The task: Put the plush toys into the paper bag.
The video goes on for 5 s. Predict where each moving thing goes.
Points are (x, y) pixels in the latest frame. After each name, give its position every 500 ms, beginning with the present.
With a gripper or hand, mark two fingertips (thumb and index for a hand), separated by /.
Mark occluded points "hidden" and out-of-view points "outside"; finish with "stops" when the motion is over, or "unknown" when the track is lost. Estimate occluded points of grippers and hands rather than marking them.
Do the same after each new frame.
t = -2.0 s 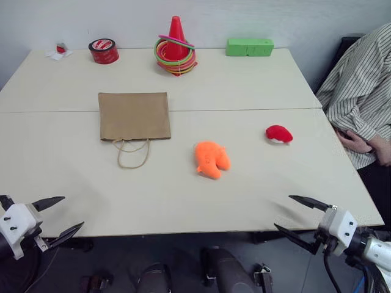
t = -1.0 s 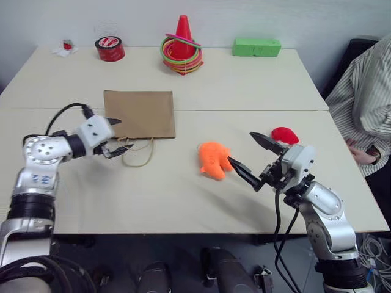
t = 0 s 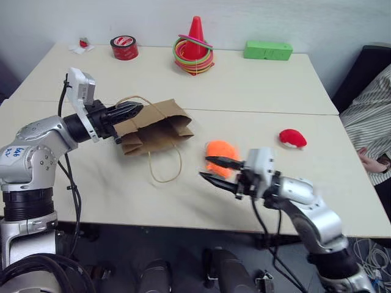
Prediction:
brown paper bag: (153, 127) (153, 142) (133, 163) (134, 164) (134, 161) (134, 158) (136, 160) (139, 169) (140, 179) (152, 179) (154, 177)
orange plush toy: (222, 159) (222, 158) (220, 157) (221, 157) (220, 157) (215, 155) (194, 151) (158, 165) (162, 169) (169, 168) (170, 167)
left gripper: (143, 105)/(144, 106) (156, 109)/(157, 111) (148, 106)/(148, 108) (140, 108)/(140, 110) (146, 116)/(147, 118) (151, 121)/(151, 122) (157, 122)/(157, 124) (166, 124)/(166, 125) (168, 128)/(168, 130) (179, 133)/(178, 135) (190, 137)/(189, 139)
right gripper: (205, 158)/(199, 173) (159, 146)/(158, 148) (152, 155)/(151, 160) (163, 164)/(162, 169) (192, 154)/(186, 168) (218, 148)/(209, 164) (200, 149)/(197, 154) (158, 163)/(157, 170) (173, 156)/(173, 174) (260, 140)/(245, 163) (310, 149)/(285, 164)
human hand on the left: (360, 154)/(357, 156) (360, 156)/(357, 157) (357, 154)/(355, 158) (362, 162)/(367, 178) (362, 162)/(360, 166) (364, 165)/(363, 172) (371, 178)/(374, 194) (372, 178)/(375, 195) (374, 179)/(377, 197) (373, 179)/(377, 196) (368, 174)/(371, 191)

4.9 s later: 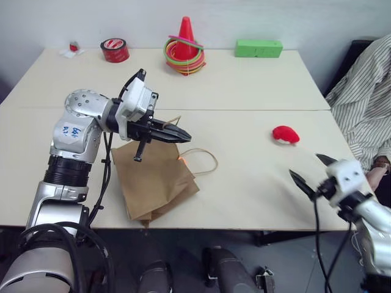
brown paper bag: (153, 178) (157, 177) (151, 179) (147, 178) (144, 176) (144, 175) (143, 174) (165, 162) (186, 145) (195, 137) (198, 137)
orange plush toy: (169, 168) (173, 165) (167, 167) (162, 168) (159, 168) (163, 167) (165, 168) (183, 159) (200, 142) (206, 136) (209, 137)
red and white plush toy: (285, 136) (287, 134) (250, 128) (195, 155) (163, 171) (167, 173) (166, 176) (176, 163) (188, 141) (195, 135) (197, 137)
left gripper: (191, 137)/(191, 140) (185, 136)/(184, 138) (180, 138)/(180, 140) (182, 139)/(181, 142) (182, 142)/(181, 144) (173, 143)/(173, 145) (171, 144)/(171, 146) (163, 128)/(164, 130) (157, 105)/(158, 107) (145, 108)/(151, 121) (117, 137)/(129, 162)
right gripper: (316, 154)/(289, 170) (285, 128)/(271, 139) (243, 125)/(240, 130) (189, 151)/(189, 157) (164, 162)/(165, 177) (193, 159)/(194, 178) (193, 167)/(192, 177) (211, 154)/(211, 157) (224, 120)/(224, 122) (242, 111)/(242, 114) (287, 118)/(290, 126)

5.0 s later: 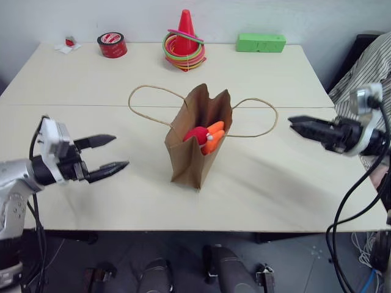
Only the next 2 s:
brown paper bag: (198, 137) (197, 138) (191, 130) (198, 131) (199, 150)
orange plush toy: (209, 137) (208, 138) (198, 134) (201, 139) (205, 158)
red and white plush toy: (197, 137) (196, 137) (187, 132) (191, 132) (191, 147)
left gripper: (117, 137)/(129, 162) (146, 140)/(169, 161) (164, 132)/(192, 153) (174, 143)/(181, 150) (165, 156)/(168, 160)
right gripper: (287, 118)/(290, 126) (221, 168)/(221, 170) (184, 164)/(184, 165) (205, 172)/(205, 174) (262, 185)/(262, 187)

